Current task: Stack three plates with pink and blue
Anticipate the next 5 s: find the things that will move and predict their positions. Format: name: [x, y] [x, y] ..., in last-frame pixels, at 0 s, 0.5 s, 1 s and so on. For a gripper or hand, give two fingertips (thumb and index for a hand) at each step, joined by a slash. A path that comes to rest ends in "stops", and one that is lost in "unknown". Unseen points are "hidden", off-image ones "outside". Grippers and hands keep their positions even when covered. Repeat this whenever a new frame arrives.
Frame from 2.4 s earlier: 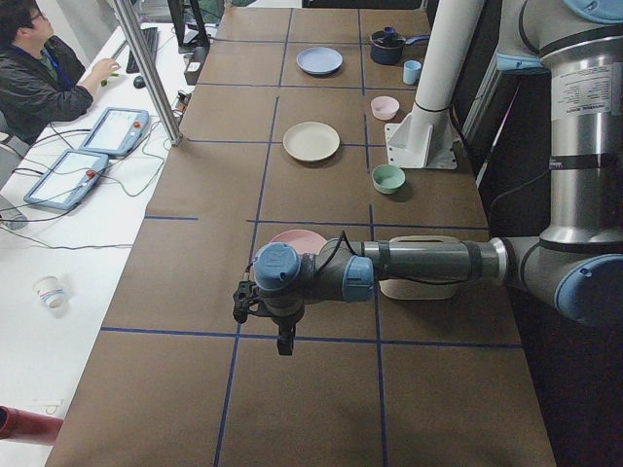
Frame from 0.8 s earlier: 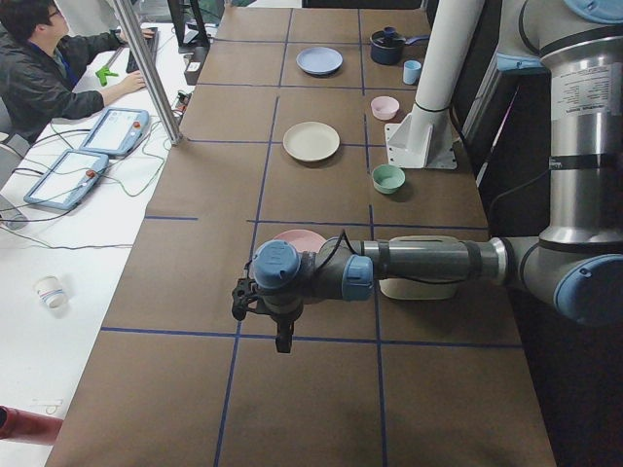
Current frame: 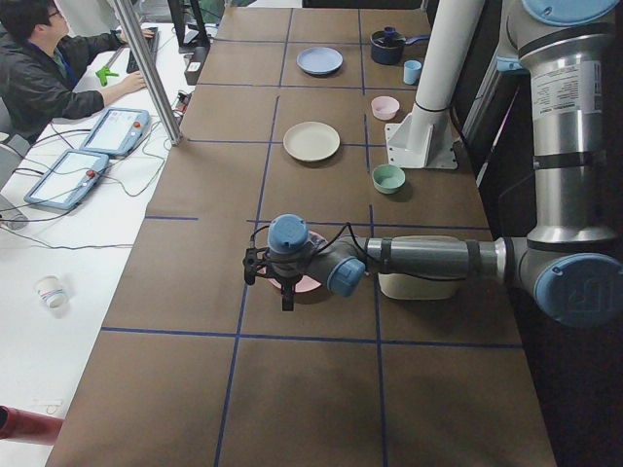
pink plate: [297, 261] [297, 261] [297, 261] [300, 260] [303, 259] [300, 248] [295, 235] [284, 213] [294, 187] [303, 162] [311, 142]
hand on the left: [145, 39]/[152, 36] [145, 39]/[152, 36] [145, 39]/[152, 36] [145, 39]/[153, 35] [146, 38]/[154, 34] [137, 42]/[144, 38] [127, 47]/[134, 44] [126, 53]/[131, 49] outside outside outside
hand on the right: [137, 75]/[145, 77] [137, 75]/[145, 77] [137, 75]/[145, 77] [137, 75]/[145, 77] [137, 75]/[145, 77] [137, 75]/[145, 77] [137, 75]/[145, 77] [137, 75]/[145, 77] [128, 73]/[135, 76] [118, 71]/[125, 75] [111, 69]/[118, 74]
robot's left gripper: [291, 300]/[292, 270] [300, 302]/[299, 274] [306, 303]/[305, 277] [308, 298]/[307, 285] [308, 293]/[308, 290] [309, 285]/[309, 284] [300, 269]/[300, 267] [280, 203]/[280, 201] [301, 158]/[301, 157] [316, 149]/[315, 148] [319, 154]/[315, 142]

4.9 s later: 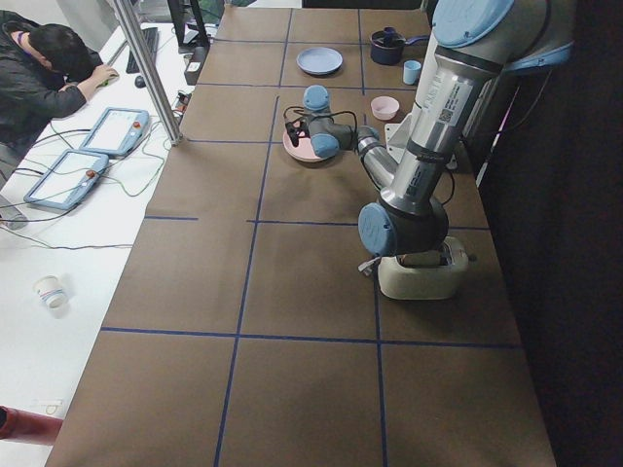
blue plate: [319, 60] [319, 60] [319, 60] [319, 60] [319, 60] [319, 61] [317, 61] [315, 62] [296, 58] [282, 65] [292, 99]
robot's left gripper: [319, 153]/[315, 144] [321, 155]/[313, 135] [319, 151]/[311, 132] [321, 150]/[315, 130] [319, 151]/[313, 131] [319, 152]/[313, 132] [319, 152]/[313, 132] [318, 156]/[313, 136] [307, 172]/[306, 151] [286, 191]/[290, 170] [270, 212]/[277, 189]
robot's right gripper: [308, 3]/outside [307, 6]/outside [309, 24]/[309, 17] [313, 42]/[314, 35] [317, 51]/[318, 44] [317, 53]/[318, 49] [317, 51]/[317, 50] [316, 49]/[316, 48] [301, 41]/[301, 41] [282, 51]/[282, 51] [291, 85]/[292, 85]

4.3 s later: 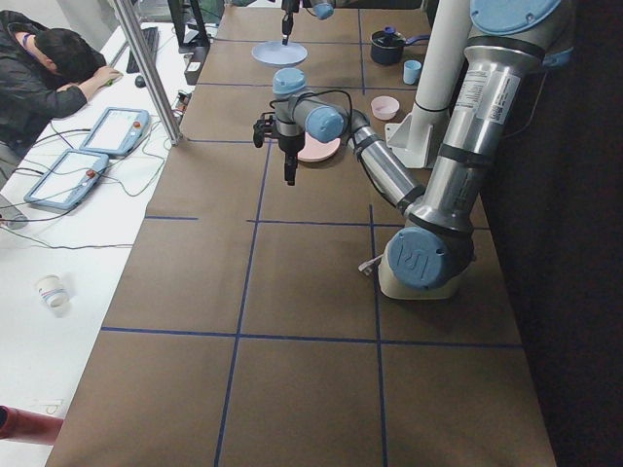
blue plate: [279, 54] [289, 88] [297, 114] [303, 124] [309, 134] [311, 138] stops
robot's left gripper: [293, 184]/[296, 163] [275, 206]/[281, 183] [268, 218]/[275, 194] [268, 220]/[275, 196] [269, 219]/[275, 195] [269, 221]/[276, 196] [261, 236]/[270, 211] [244, 298]/[256, 266] [261, 336]/[270, 301] [270, 345]/[278, 310] [270, 345]/[278, 310]
robot's right gripper: [286, 43]/[286, 43] [285, 73]/[286, 73] [303, 102]/[303, 102] [308, 109]/[308, 109] [312, 112]/[312, 112] [313, 110]/[314, 106] [302, 86]/[304, 78] [288, 52]/[287, 42] [290, 30]/[288, 20] [296, 18]/[294, 10] [304, 7]/[301, 1]

